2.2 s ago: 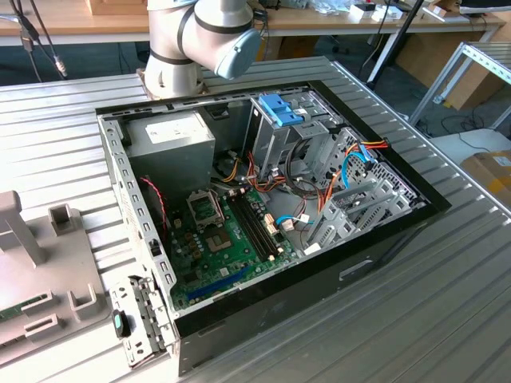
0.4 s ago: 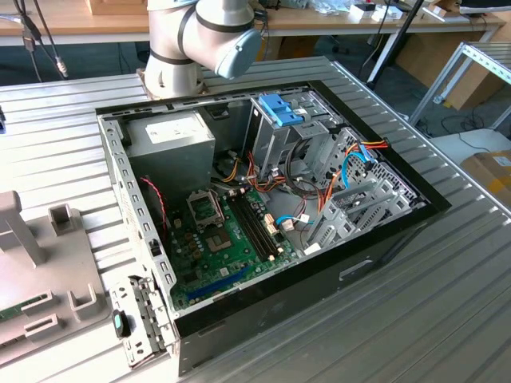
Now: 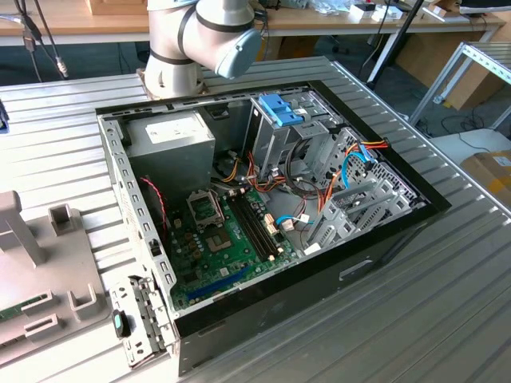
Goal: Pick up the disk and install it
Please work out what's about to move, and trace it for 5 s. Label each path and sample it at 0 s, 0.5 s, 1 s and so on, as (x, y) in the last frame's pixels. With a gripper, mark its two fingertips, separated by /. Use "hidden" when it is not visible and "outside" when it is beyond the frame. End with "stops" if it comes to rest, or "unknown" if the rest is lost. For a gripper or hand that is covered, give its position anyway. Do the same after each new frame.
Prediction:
hard disk in blue caddy: (3, 117) (4, 110) (6, 103) (7, 96) (9, 89) (10, 83) (12, 76) (14, 70) (16, 66) (19, 63) (23, 61)

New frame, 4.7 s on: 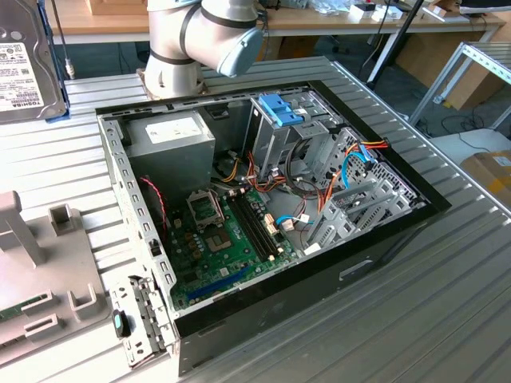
hard disk in blue caddy: (21, 62) (24, 61) (27, 60) (30, 58) (35, 57) (47, 56) (56, 55) (67, 54) (83, 53) (101, 51) (118, 50)
gripper: outside outside outside outside outside (1, 2)/(5, 16) (14, 2)/(18, 15) (25, 1)/(29, 15) (51, 1)/(57, 14) (70, 1)/(76, 13) (87, 0)/(94, 13)

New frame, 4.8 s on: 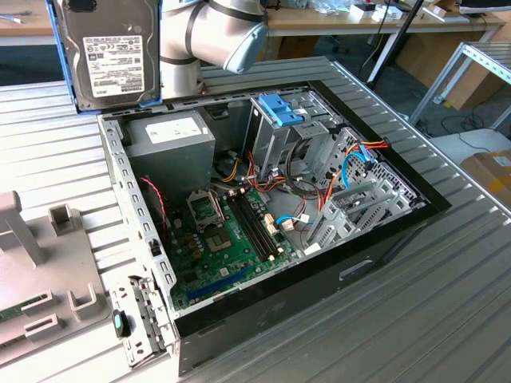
hard disk in blue caddy: (111, 50) (127, 49) (144, 48) (160, 47) (167, 47) (171, 47) (176, 46) (182, 45) stops
gripper: (81, 0)/(88, 13) (105, 0)/(112, 12) outside/(136, 11) outside/(146, 11) outside/(146, 11) outside/(151, 11) outside/(163, 11) outside/(167, 11) stops

